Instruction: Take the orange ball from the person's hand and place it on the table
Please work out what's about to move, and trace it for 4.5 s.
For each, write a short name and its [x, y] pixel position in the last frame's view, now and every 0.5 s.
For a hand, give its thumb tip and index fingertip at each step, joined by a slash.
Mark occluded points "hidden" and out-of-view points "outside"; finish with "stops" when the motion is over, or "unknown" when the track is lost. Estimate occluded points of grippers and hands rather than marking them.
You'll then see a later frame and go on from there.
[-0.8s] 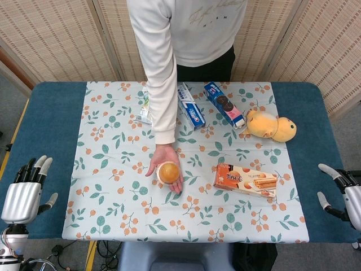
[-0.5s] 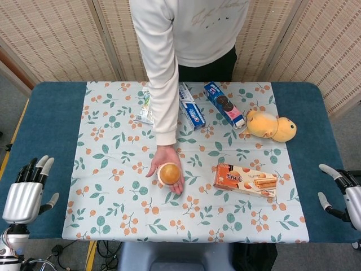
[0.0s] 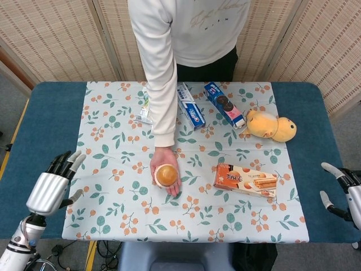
orange ball with white rim: [166, 176] [166, 174] [165, 176] [165, 176] [159, 172] [142, 171] [120, 176] [116, 182] stops
left robot hand: [81, 190]/[85, 155] [132, 190]/[151, 161] [159, 186]/[179, 162] [160, 186]/[175, 167] [155, 183]/[169, 164] [140, 182]/[152, 163] [120, 186]/[130, 166] [117, 193]/[126, 173] [102, 185]/[111, 152] [59, 184]/[52, 148]

